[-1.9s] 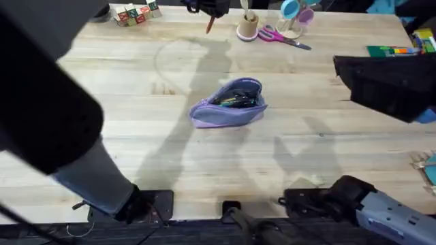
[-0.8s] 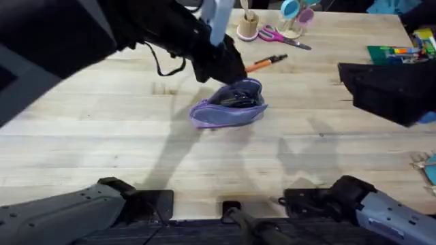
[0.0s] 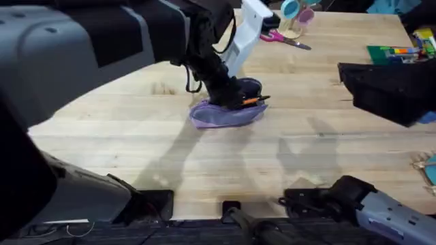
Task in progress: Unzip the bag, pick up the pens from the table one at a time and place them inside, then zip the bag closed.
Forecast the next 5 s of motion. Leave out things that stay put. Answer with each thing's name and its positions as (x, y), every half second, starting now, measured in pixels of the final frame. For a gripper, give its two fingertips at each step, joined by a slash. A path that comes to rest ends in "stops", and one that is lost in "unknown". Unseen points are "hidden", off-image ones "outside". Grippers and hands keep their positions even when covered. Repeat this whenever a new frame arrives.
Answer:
orange and black pen: (248, 101) (238, 103) (237, 108) stops
robot's left gripper: (240, 103)/(240, 103) (229, 104)/(230, 105) (225, 94)/(236, 113) (206, 61)/(220, 85) (177, 63)/(188, 86) (169, 54)/(180, 80) (165, 71)/(170, 100) (159, 77)/(164, 105) (171, 90)/(174, 113) (174, 92)/(177, 113) (174, 92)/(177, 113)
robot's right gripper: (344, 61)/(404, 16) (344, 61)/(404, 16) (344, 61)/(404, 16) (344, 61)/(405, 16) (344, 61)/(405, 16) (344, 61)/(405, 15) (313, 62)/(363, 21) (268, 63)/(305, 28) (248, 65)/(280, 30) (246, 66)/(277, 32) (227, 69)/(258, 46)

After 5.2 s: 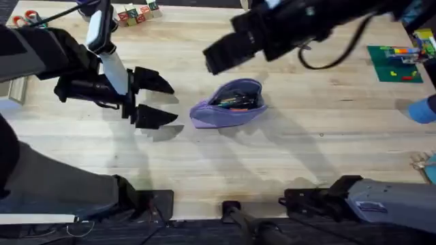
robot's left gripper: (174, 92)/(177, 113) (174, 92)/(177, 113) (174, 92)/(177, 113) (174, 92)/(177, 113) (174, 92)/(177, 113) (174, 92)/(177, 113) (174, 92)/(177, 113) (174, 89)/(177, 115) (174, 89)/(178, 115) (180, 84)/(184, 112) (197, 88)/(198, 113)
robot's right gripper: (212, 65)/(245, 51) (189, 78)/(224, 65) (183, 91)/(215, 76) (187, 102)/(216, 88) (195, 104)/(214, 95) (202, 104)/(202, 103) (203, 103)/(203, 103) (203, 93)/(203, 93) stops

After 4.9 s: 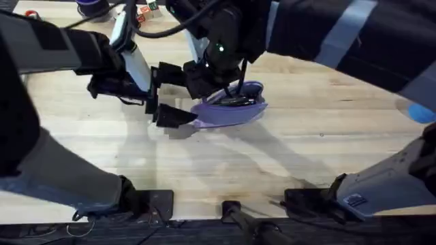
robot's left gripper: (196, 87)/(197, 113) (206, 93)/(206, 117) (207, 104)/(207, 104) stops
robot's right gripper: (203, 93)/(203, 93) (203, 93)/(203, 93) (204, 91)/(204, 91) (233, 87)/(233, 87) (253, 81)/(253, 81) (285, 72)/(285, 72) (285, 66)/(285, 66) (256, 47)/(294, 40) (251, 49)/(289, 44) (249, 41)/(289, 55) (240, 55)/(278, 66)

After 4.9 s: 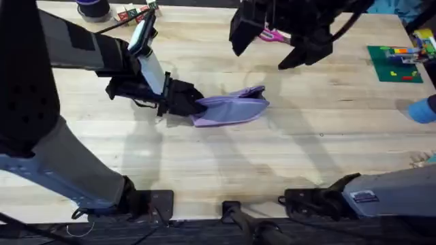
robot's right gripper: (242, 52)/(281, 64) (232, 70)/(267, 76) (230, 80)/(263, 81) (229, 81)/(262, 80) (229, 86)/(261, 84) (230, 88)/(258, 86) (242, 90)/(247, 89) (244, 90)/(244, 90) (245, 89)/(245, 89) (219, 54)/(256, 53) (219, 51)/(257, 50)

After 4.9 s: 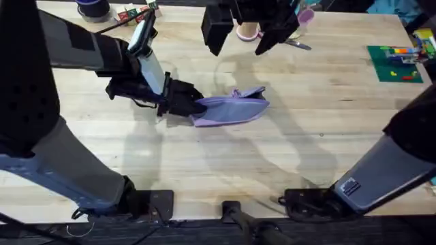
robot's right gripper: (219, 51)/(256, 50) (219, 52)/(257, 50) (219, 61)/(256, 59) (215, 87)/(247, 87) (222, 97)/(238, 97) (231, 99)/(231, 99) (245, 94)/(245, 94) (248, 88)/(248, 88) (271, 77)/(271, 77) (281, 82)/(281, 82) (290, 96)/(290, 96)

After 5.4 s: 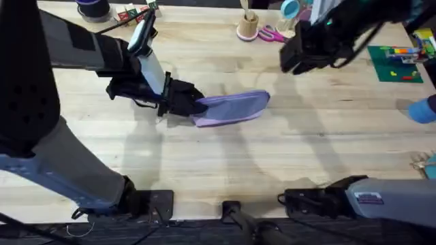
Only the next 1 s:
robot's left gripper: (207, 104)/(207, 104) (207, 104)/(207, 104) (207, 92)/(207, 117)
robot's right gripper: (288, 70)/(294, 70) (274, 68)/(312, 66) (274, 69)/(312, 67)

